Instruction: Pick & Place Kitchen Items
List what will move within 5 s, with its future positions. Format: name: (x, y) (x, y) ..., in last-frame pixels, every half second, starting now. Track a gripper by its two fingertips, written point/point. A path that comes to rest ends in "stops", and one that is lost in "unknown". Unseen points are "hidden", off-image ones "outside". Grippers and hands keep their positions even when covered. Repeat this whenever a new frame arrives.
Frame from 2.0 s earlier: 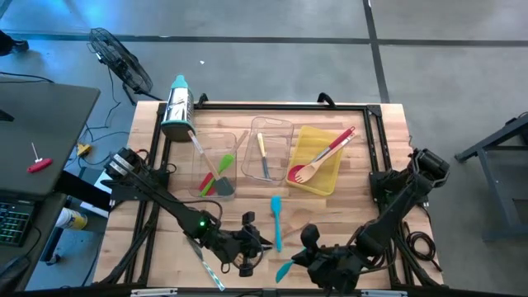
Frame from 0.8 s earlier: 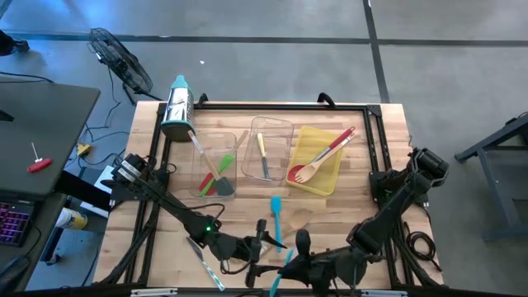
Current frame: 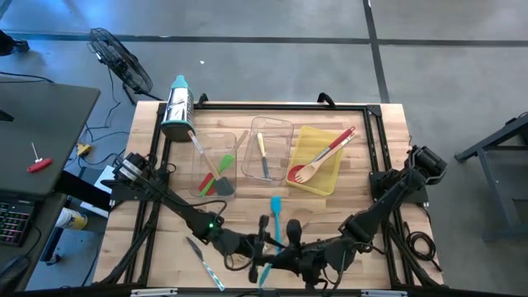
teal silicone spatula: (269, 266) (271, 254) (274, 221) (233, 175) (221, 160) (219, 168) (219, 171) (219, 173) (220, 175) (222, 179) (221, 181)
robot's left gripper: (289, 249)/(288, 257) (289, 251)/(289, 254) (279, 220)/(280, 223) (235, 189)/(237, 191) (211, 174)/(213, 175) (207, 181)/(209, 183) (207, 186)/(209, 187) (209, 187)/(211, 188) (208, 188)/(212, 192) (206, 185)/(213, 192) (212, 209)/(221, 215)
robot's right gripper: (270, 266)/(270, 265) (272, 265)/(270, 257) (294, 259)/(298, 244) (302, 255)/(306, 241) (301, 259)/(304, 244) (300, 263)/(301, 248) (297, 264)/(299, 248) (298, 262)/(299, 246) stops

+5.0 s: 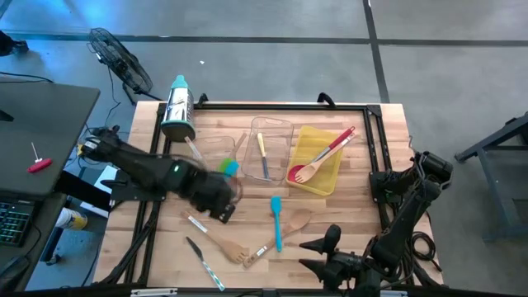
knife with patterned blue handle: (205, 264) (205, 264) hidden (205, 264) hidden hidden hidden hidden hidden (214, 249) (212, 233)
wooden fork with white label: (217, 238) (217, 238) (217, 238) (217, 238) (217, 238) (217, 238) (217, 238) (217, 238) (229, 224) (236, 215) (236, 215)
robot's left gripper: (212, 209)/(221, 215) (207, 253)/(217, 255) (213, 274)/(224, 276) (210, 280)/(220, 281) (211, 282)/(221, 282) (213, 279)/(224, 279) (207, 276)/(218, 276) (207, 276)/(218, 275) (212, 274)/(214, 274) (208, 273)/(210, 273) (202, 259)/(203, 259)
robot's right gripper: (299, 259)/(300, 245) (303, 261)/(303, 248) (308, 274)/(305, 260) (311, 271)/(308, 259) (311, 271)/(305, 260) (310, 265)/(302, 255) (313, 261)/(304, 251) (314, 262)/(304, 252) (315, 263)/(305, 252) (316, 264)/(306, 253) (303, 260)/(295, 247)

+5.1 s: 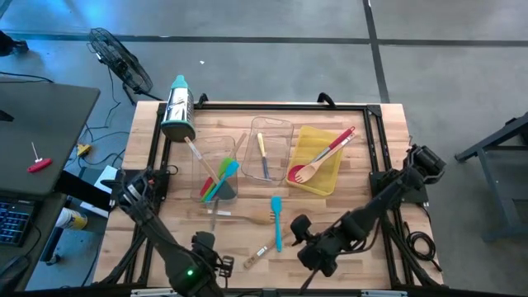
knife with patterned blue handle: (212, 230) (228, 231) (238, 227) (244, 236) (248, 242) (250, 240) (253, 237) (255, 235) (256, 234) (266, 220) (279, 202)
robot's left gripper: (206, 254)/(208, 255) (227, 238)/(228, 240) (235, 223)/(236, 225) (242, 233)/(243, 235) (244, 237)/(244, 240) (247, 233)/(248, 235) (250, 230)/(250, 233) (253, 229)/(254, 231) (254, 229)/(254, 231) (253, 225)/(254, 236) (251, 232)/(252, 246)
robot's right gripper: (301, 259)/(293, 247) (296, 259)/(289, 246) (276, 260)/(273, 247) (263, 262)/(261, 247) (257, 257)/(254, 242) (258, 266)/(252, 242) (251, 249)/(248, 225) (250, 246)/(247, 223) (248, 236)/(247, 230) (248, 233)/(248, 231) (268, 212)/(268, 210)

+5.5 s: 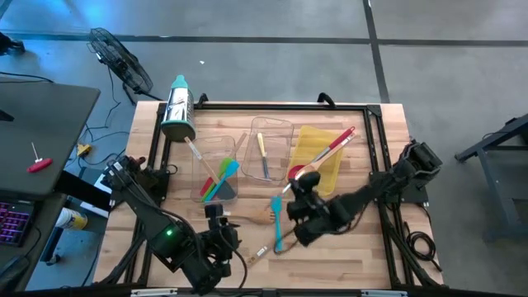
knife with patterned blue handle: (291, 184) (285, 156) (280, 143) (274, 147) (270, 154) (270, 160) stops
robot's left gripper: (240, 226)/(242, 239) (234, 212)/(237, 224) (219, 224)/(225, 234) (221, 216)/(226, 226) (221, 216)/(227, 227) (222, 218)/(227, 228) (222, 222)/(228, 232) (220, 222)/(223, 232) (237, 217)/(236, 227) (248, 209)/(247, 219) (247, 210)/(246, 220)
robot's right gripper: (289, 180)/(289, 179) (297, 143)/(296, 142) (286, 125)/(286, 124) (276, 138)/(275, 137) (272, 143)/(270, 142) (271, 148)/(268, 144) (270, 153)/(267, 146) (278, 186)/(279, 174) (283, 223)/(280, 210) (294, 247)/(288, 234) (294, 247)/(288, 234)

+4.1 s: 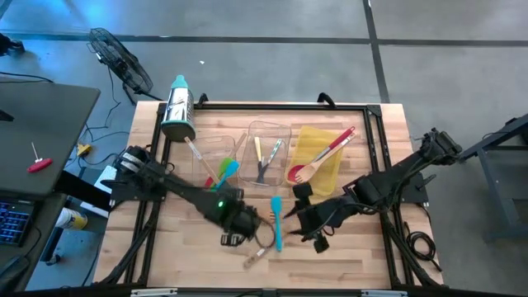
robot's left gripper: (240, 212)/(239, 223) (246, 209)/(245, 219) (249, 210)/(248, 220) (253, 209)/(251, 219) (249, 210)/(248, 220) (246, 210)/(245, 219) (243, 212)/(243, 216) (243, 213)/(242, 217) (240, 219)/(240, 223) (241, 221)/(241, 226) (244, 211)/(244, 216)
robot's right gripper: (286, 231)/(282, 218) (295, 248)/(289, 235) (294, 247)/(288, 234) (293, 244)/(287, 231) (292, 243)/(286, 230) (292, 243)/(287, 230) (293, 243)/(287, 230) (293, 243)/(287, 230) (294, 244)/(288, 232) (294, 242)/(289, 230) (318, 212)/(317, 197)

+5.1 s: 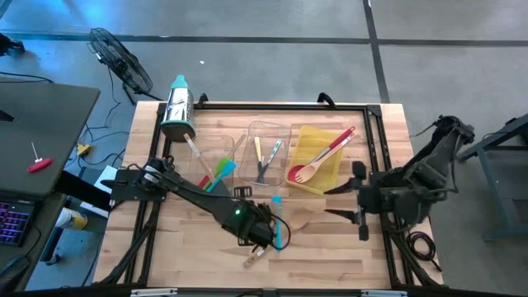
wooden fork with white label: (242, 213) (257, 200) (284, 205) (310, 206) (315, 203) (318, 204) (319, 201) (318, 201) (318, 201) (318, 199) (319, 188)
robot's left gripper: (249, 210)/(249, 215) (270, 189)/(273, 195) (286, 200)/(288, 207) (311, 204)/(313, 212) (317, 197)/(320, 204) (319, 199)/(322, 207) (319, 199)/(322, 207) (319, 199)/(321, 206) (319, 199)/(321, 207) (317, 196)/(323, 215) (301, 189)/(310, 212)
robot's right gripper: (323, 209)/(323, 194) (337, 202)/(339, 187) (331, 199)/(335, 187) (315, 222)/(316, 208) (309, 203)/(311, 191) (295, 198)/(299, 187) (295, 190)/(299, 180) (298, 185)/(300, 180) (298, 183)/(300, 179) (299, 183)/(300, 179) (321, 173)/(324, 169)

